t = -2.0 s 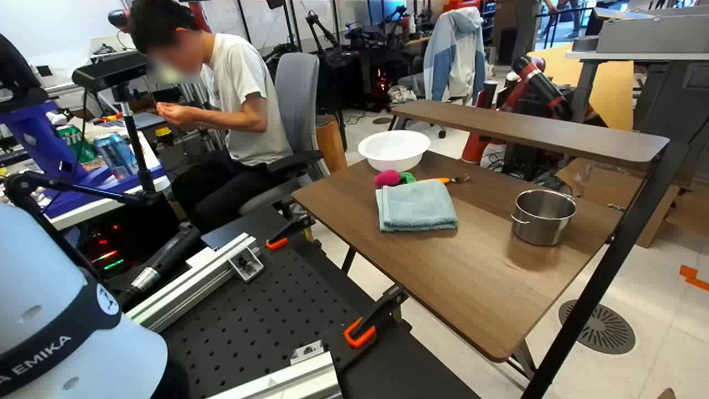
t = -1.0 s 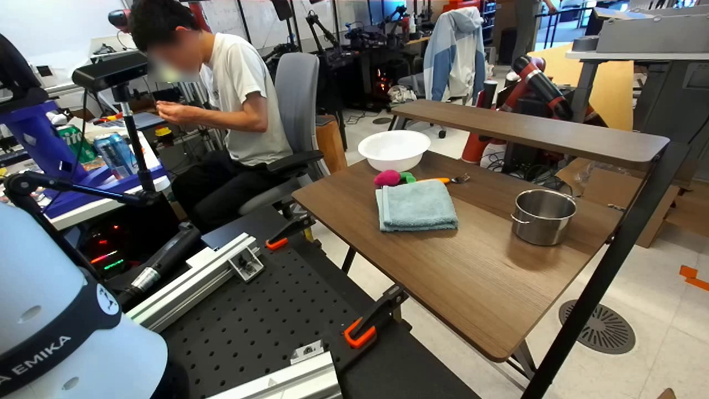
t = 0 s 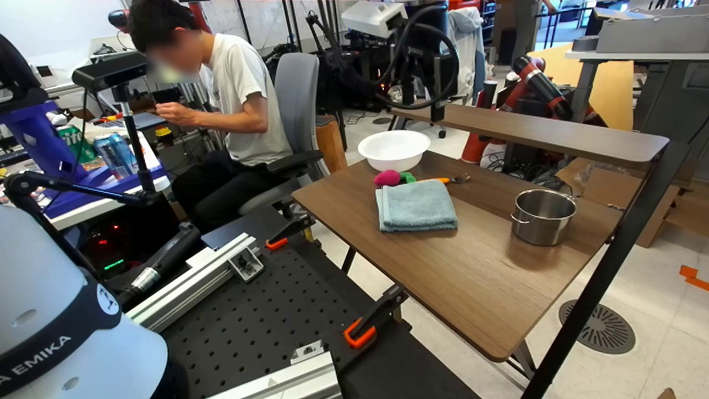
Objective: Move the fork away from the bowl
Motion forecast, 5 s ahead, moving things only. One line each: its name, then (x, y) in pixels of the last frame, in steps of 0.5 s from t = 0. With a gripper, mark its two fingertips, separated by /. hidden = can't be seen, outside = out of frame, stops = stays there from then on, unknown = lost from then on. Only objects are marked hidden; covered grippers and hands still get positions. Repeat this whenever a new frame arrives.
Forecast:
gripper: (438, 120)/(411, 106) (459, 143)/(439, 124) (464, 160)/(448, 140) (454, 171)/(442, 152) (448, 184)/(439, 166) (446, 189)/(438, 172) (446, 189)/(440, 177) (453, 188)/(445, 172) (452, 189)/(448, 181) stops

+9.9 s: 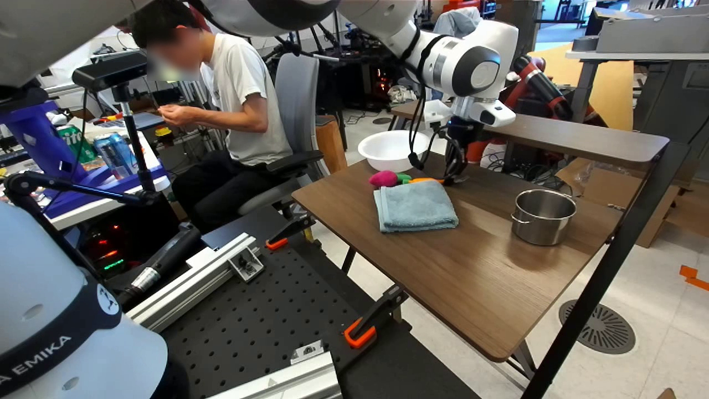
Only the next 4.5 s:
orange-handled fork: (438, 182) (437, 166) (428, 177) (428, 210) (434, 231) (451, 251) (464, 273) stops
gripper: (448, 184)/(447, 181) (448, 169)/(447, 166) (439, 180)/(439, 177) (439, 214)/(439, 210) (447, 236)/(446, 231) (466, 258)/(465, 251) (476, 281)/(475, 274) (489, 285)/(484, 261) (491, 276)/(481, 235) (493, 263)/(482, 223)

